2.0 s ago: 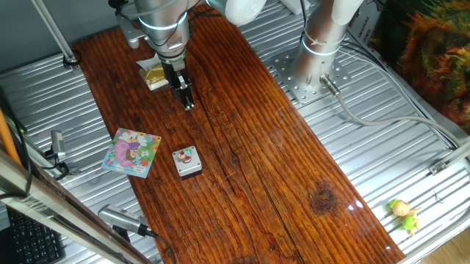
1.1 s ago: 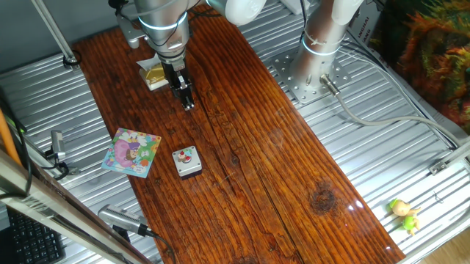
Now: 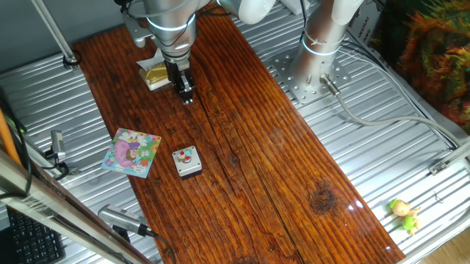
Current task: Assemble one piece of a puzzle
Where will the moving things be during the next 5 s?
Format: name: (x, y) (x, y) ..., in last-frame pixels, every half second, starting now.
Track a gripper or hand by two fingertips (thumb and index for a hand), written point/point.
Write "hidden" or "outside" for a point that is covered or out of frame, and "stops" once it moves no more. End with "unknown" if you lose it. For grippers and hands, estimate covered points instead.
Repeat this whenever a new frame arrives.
human hand: outside outside outside outside outside (63, 150)/(84, 134) (85, 159)/(103, 139) (103, 166)/(118, 144) outside outside outside
gripper: (186, 103)/(179, 90) (183, 98)/(182, 96) (182, 97)/(182, 97) (183, 96)/(183, 96) (184, 95)/(184, 95) (183, 95)/(183, 95) (184, 92)/(184, 92) stops

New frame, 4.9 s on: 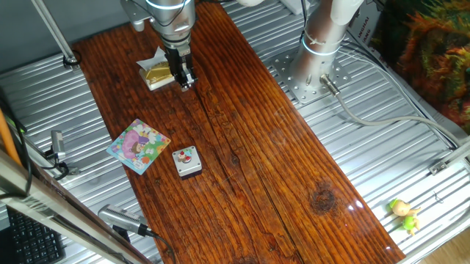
human hand: outside outside outside outside outside (26, 147)/(44, 135) (48, 146)/(66, 132) (71, 146)/(89, 129) outside outside outside

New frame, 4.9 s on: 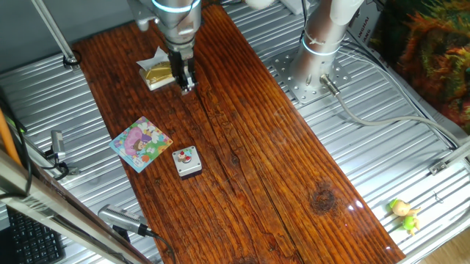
gripper: (185, 92)/(185, 92) (185, 107)/(185, 107) (182, 118)/(182, 118) (178, 128)/(178, 128) (180, 134)/(180, 134) (182, 137)/(182, 137) (182, 140)/(182, 140) (181, 143)/(181, 143) stops

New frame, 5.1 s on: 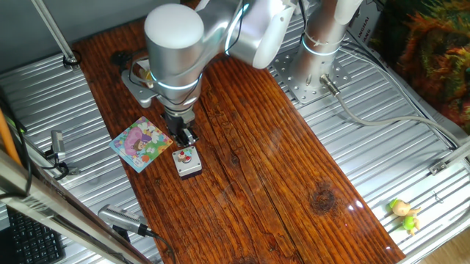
gripper: (180, 143)/(180, 143) (181, 143)/(181, 143) (181, 143)/(181, 143) (182, 146)/(182, 146) (185, 153)/(185, 153) (186, 153)/(186, 153) (190, 151)/(190, 151) (190, 147)/(190, 147) (189, 149)/(189, 149) (188, 149)/(188, 149) (185, 151)/(185, 151)

